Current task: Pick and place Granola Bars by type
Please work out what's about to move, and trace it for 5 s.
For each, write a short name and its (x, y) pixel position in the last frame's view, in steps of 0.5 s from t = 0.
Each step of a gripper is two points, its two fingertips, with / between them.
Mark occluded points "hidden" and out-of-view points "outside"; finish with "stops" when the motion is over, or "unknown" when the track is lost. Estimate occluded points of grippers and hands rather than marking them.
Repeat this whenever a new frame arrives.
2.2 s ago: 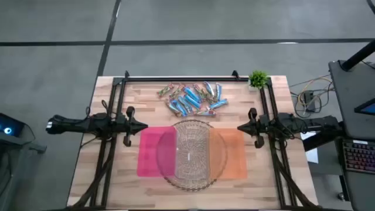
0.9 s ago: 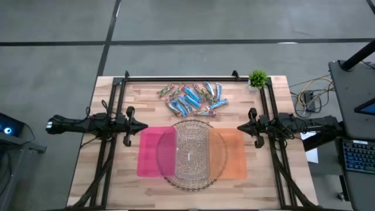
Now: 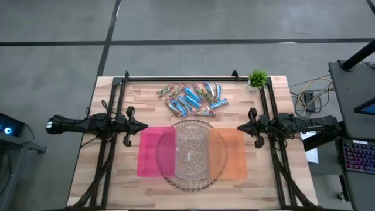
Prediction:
robot's left gripper: (149, 128)/(149, 128) (149, 128)/(149, 128) (149, 128)/(149, 128) (149, 128)/(149, 128) (138, 117)/(138, 117) (131, 106)/(131, 106) (144, 99)/(144, 99) (157, 96)/(157, 96) (155, 96)/(155, 96) (150, 90)/(150, 90) (156, 94)/(156, 94)
robot's right gripper: (237, 128)/(237, 128) (237, 128)/(237, 128) (237, 128)/(237, 128) (238, 127)/(238, 127) (250, 115)/(250, 115) (266, 99)/(266, 99) (252, 92)/(252, 92) (241, 91)/(241, 91) (229, 92)/(229, 92) (224, 85)/(224, 85) (214, 88)/(214, 88)

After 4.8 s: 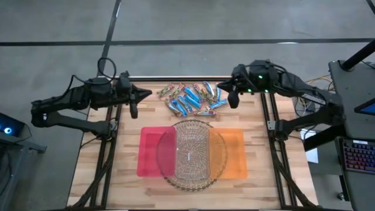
robot's left gripper: (152, 92)/(152, 92) (160, 95)/(160, 95) (163, 91)/(163, 91) stops
robot's right gripper: (217, 86)/(217, 86) (212, 90)/(212, 90) (210, 96)/(210, 96) (208, 102)/(208, 101) (206, 109)/(206, 104) (206, 113)/(206, 107) (207, 115)/(207, 109) (207, 116)/(207, 110) (207, 117)/(207, 111) stops

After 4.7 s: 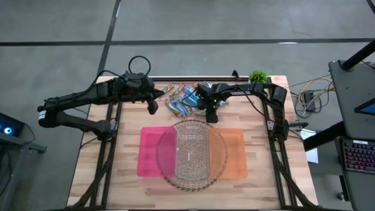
blue-wrapped granola bar: (205, 113) (205, 113) (205, 113) (201, 108) (195, 104) (187, 107) (179, 114) (169, 121) (165, 118) (160, 116) (157, 123)
robot's left gripper: (164, 92)/(164, 92) (164, 92)/(164, 92) (164, 93)/(164, 93) (160, 93)/(160, 93) (151, 92)/(151, 92) (144, 93)/(144, 93) (143, 93)/(143, 93) (141, 93)/(141, 93) (133, 95)/(133, 95) stops
robot's right gripper: (207, 115)/(207, 113) (207, 115)/(207, 114) (206, 114)/(206, 113) (204, 112)/(204, 111) (195, 104)/(195, 103) (187, 110)/(187, 109) (182, 121)/(182, 120) (172, 126)/(172, 124) (167, 123)/(167, 122) (163, 119)/(163, 117) (161, 118)/(161, 116)

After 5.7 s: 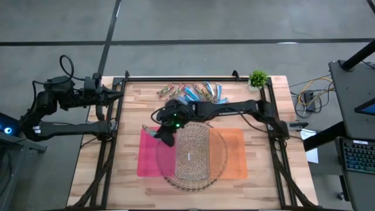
blue-wrapped granola bar: (152, 132) (154, 131) (156, 131) (158, 132) (158, 132) (161, 136) stops
robot's left gripper: (132, 95)/(132, 95) (132, 95)/(132, 95) (135, 95)/(135, 95) (135, 95)/(135, 95) (135, 95)/(135, 95) (135, 95)/(135, 95) (135, 95)/(135, 95) (135, 94)/(135, 94) (143, 93)/(143, 93) (148, 92)/(148, 92) (158, 93)/(158, 93)
robot's right gripper: (155, 137)/(155, 136) (158, 140)/(158, 139) (159, 136)/(159, 135) (160, 135)/(161, 134) (161, 136)/(161, 135) (161, 139)/(162, 135) (161, 138)/(162, 136) (164, 130)/(164, 130) (177, 107)/(177, 107) (193, 101)/(193, 101) (206, 101)/(206, 101)

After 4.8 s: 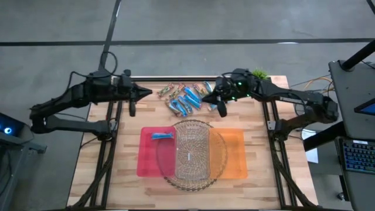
robot's right gripper: (202, 100)/(202, 100) (207, 101)/(207, 101) (208, 94)/(208, 94) (215, 95)/(216, 94) (222, 100)/(224, 95) (222, 100)/(223, 94) (219, 99)/(219, 93) (220, 100)/(220, 94) (222, 103)/(221, 97) (222, 106)/(220, 102) (221, 105)/(219, 100)

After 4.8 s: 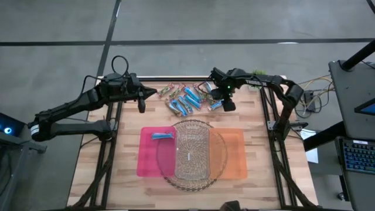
blue-wrapped granola bar: (218, 104) (218, 104) (218, 104) (219, 103) (220, 101) (220, 99) (222, 110) (223, 120) (224, 126) (225, 133) (226, 138)
robot's right gripper: (222, 105)/(220, 101) (220, 106)/(219, 102) (221, 108)/(220, 104) (221, 108)/(220, 105) (223, 108)/(222, 107) (222, 102)/(222, 101) (223, 107)/(223, 106) (225, 125)/(225, 124) (228, 137)/(228, 136) (230, 141)/(230, 139) (230, 141)/(230, 140)

